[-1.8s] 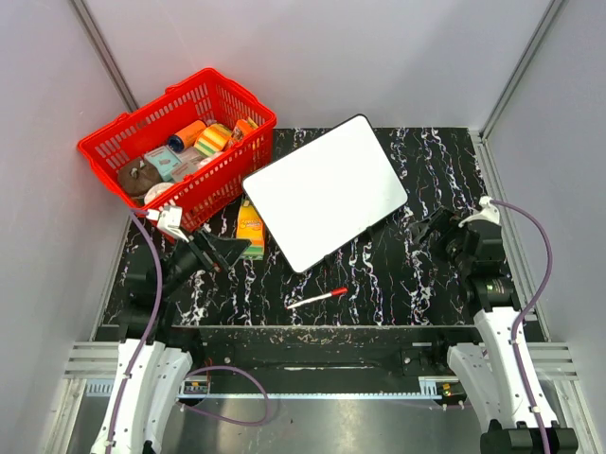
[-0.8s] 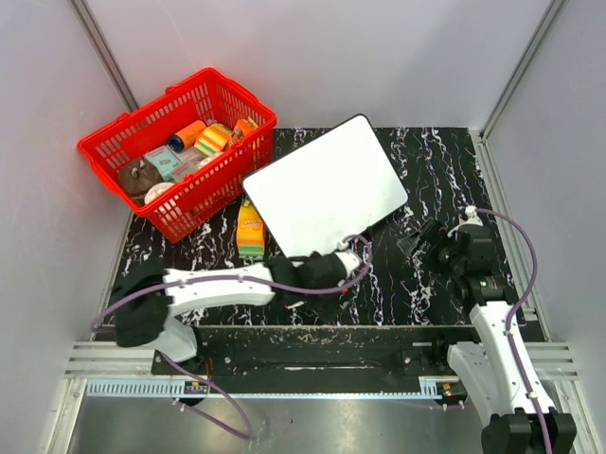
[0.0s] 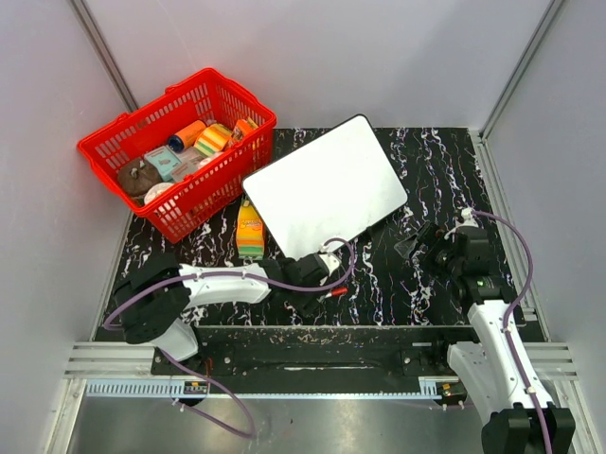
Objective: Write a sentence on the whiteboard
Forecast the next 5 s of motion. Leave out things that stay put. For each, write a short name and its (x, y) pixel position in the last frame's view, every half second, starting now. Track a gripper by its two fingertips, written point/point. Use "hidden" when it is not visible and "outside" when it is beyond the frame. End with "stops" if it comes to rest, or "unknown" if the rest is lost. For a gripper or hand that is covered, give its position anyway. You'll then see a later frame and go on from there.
white marker with red cap: (317, 299) (317, 297) (312, 271) (310, 260) (312, 262) (324, 252) (326, 244) (328, 248) (331, 253) stops
robot's left gripper: (298, 292)/(312, 306) (310, 302)/(311, 302) (309, 279)/(310, 279) (303, 271)/(304, 271) (305, 271)/(305, 272) (302, 264)/(312, 275) (314, 268)/(314, 269) (308, 269)/(308, 270) (310, 279)/(310, 279) (313, 280)/(313, 280) (314, 282)/(314, 283)
robot's right gripper: (398, 246)/(421, 260) (394, 248)/(416, 262) (378, 242)/(395, 249) (322, 256)/(330, 250) (307, 252)/(307, 252) (324, 241)/(324, 241) (324, 242)/(330, 240) (335, 260)/(344, 248) (323, 263)/(324, 255) stops

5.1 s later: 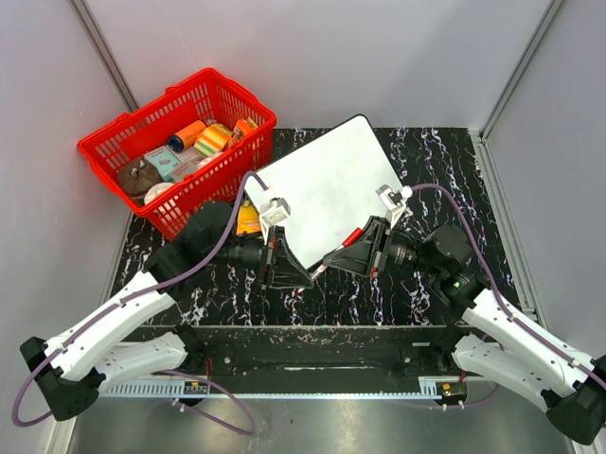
white marker with red cap: (331, 257) (334, 257) (335, 255) (338, 255) (346, 252) (353, 247) (356, 240) (366, 244) (356, 241) (373, 207) (384, 208)
robot's left gripper: (314, 282)/(314, 283) (315, 281)/(315, 282) (318, 278)/(318, 279) (319, 279)/(319, 281) (292, 257)/(303, 282) (279, 277)/(296, 287) (264, 286)/(283, 289) (263, 293)/(280, 291) (261, 290)/(282, 286) (265, 266)/(291, 261) (282, 257)/(305, 253)
robot's right gripper: (324, 259)/(324, 258) (324, 262)/(323, 257) (323, 262)/(322, 258) (322, 262)/(322, 262) (340, 257)/(340, 257) (349, 254)/(349, 254) (345, 241)/(345, 241) (356, 248)/(356, 248) (347, 248)/(347, 248) (367, 208)/(367, 208) (377, 209)/(377, 209)

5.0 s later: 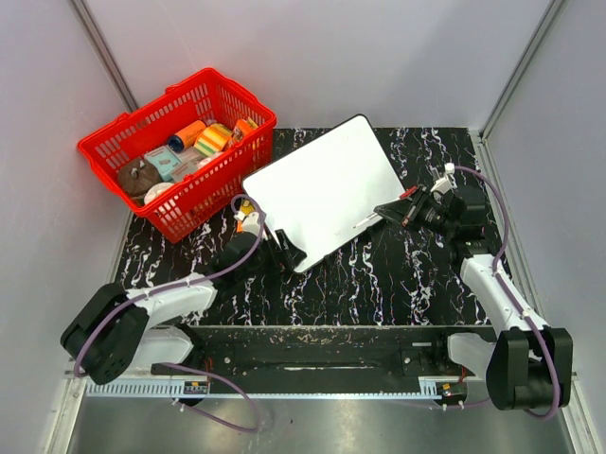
white marker with red cap: (385, 208) (385, 208) (387, 209) (395, 212) (397, 214) (399, 220) (399, 222) (398, 222) (397, 221) stops
whiteboard: (326, 193) (326, 193) (326, 193) (326, 193) (326, 193) (327, 193) (328, 192) (333, 193) (348, 206) (355, 214) (357, 219)
robot's left gripper: (283, 256)/(305, 253) (283, 250)/(309, 247) (293, 260)/(321, 261) (318, 271)/(346, 274) (319, 273)/(340, 272) (317, 264)/(334, 262) (317, 261)/(321, 260) (318, 262)/(322, 262) (329, 277)/(333, 277) (326, 285)/(331, 286) (323, 289)/(329, 290)
robot's right gripper: (377, 210)/(377, 210) (378, 211)/(378, 211) (378, 211)/(378, 211) (389, 215)/(389, 215) (391, 217)/(391, 217) (391, 222)/(391, 222) stops

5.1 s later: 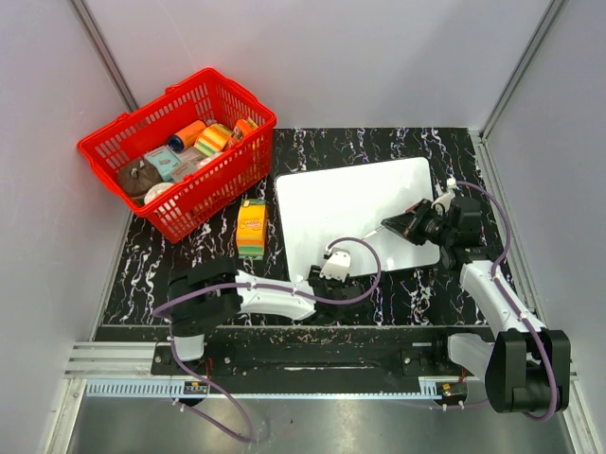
white marker with red cap: (393, 220) (391, 221) (389, 220) (384, 207) (385, 199) (391, 200) (390, 206) (386, 209) (380, 202) (356, 190) (350, 184)
robot's left gripper: (315, 289)/(331, 292) (308, 291)/(323, 294) (299, 294)/(324, 300) (292, 299)/(321, 309) (275, 240)/(299, 239) (270, 233)/(289, 232) (271, 229)/(290, 232) (270, 219)/(289, 222) (272, 196)/(288, 198) (271, 205)/(285, 208) (275, 204)/(287, 206)
robot's right gripper: (385, 223)/(385, 223) (383, 222)/(383, 222) (381, 224)/(381, 224) (383, 205)/(383, 205) (378, 202)/(378, 202) (383, 204)/(384, 204) (382, 210)/(382, 210) (379, 215)/(380, 215) (373, 205)/(373, 205) (353, 192)/(354, 192) (347, 185)/(347, 185)

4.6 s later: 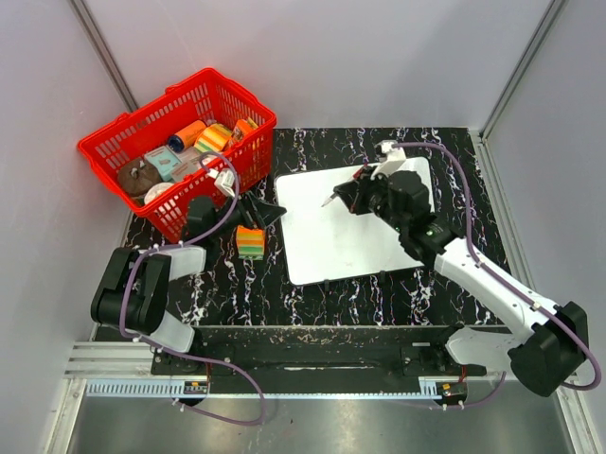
white marker with red cap: (345, 186) (352, 184) (355, 183) (350, 190) (343, 185) (337, 178) (333, 171) (331, 171) (332, 174) (333, 181) (334, 183)
robot's left gripper: (270, 205)/(285, 208) (278, 204)/(289, 205) (288, 204)/(290, 204) (293, 203)/(293, 203) (294, 203)/(295, 203) stops
robot's right gripper: (340, 187)/(340, 187) (348, 184)/(348, 184) (349, 184)/(349, 184) (344, 190)/(344, 190) (332, 186)/(333, 186) (328, 179)/(328, 179) (324, 173)/(324, 173) (323, 173)/(323, 173) (324, 178)/(324, 178) (324, 185)/(324, 185) (325, 188)/(325, 188)

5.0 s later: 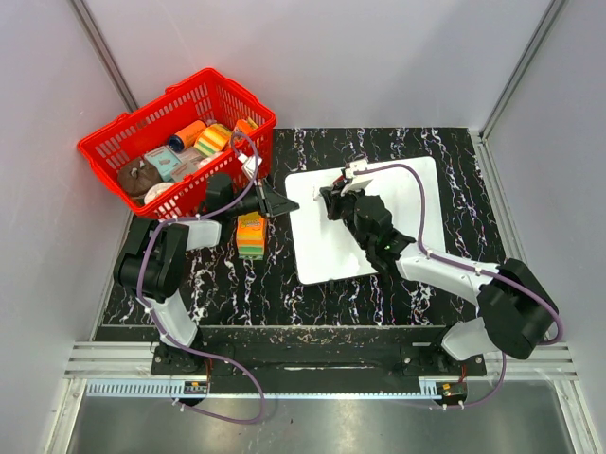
white marker with red cap: (334, 184) (338, 184) (342, 185) (346, 182) (346, 178) (344, 178) (343, 181) (344, 181) (346, 181) stops
robot's right gripper: (325, 188)/(325, 188) (328, 188)/(329, 188) (333, 189)/(333, 189) (340, 185)/(340, 185) (338, 181)/(338, 181) (336, 181)/(336, 181) (335, 184)/(335, 184) (336, 185)/(337, 185) (340, 184)/(340, 184) stops

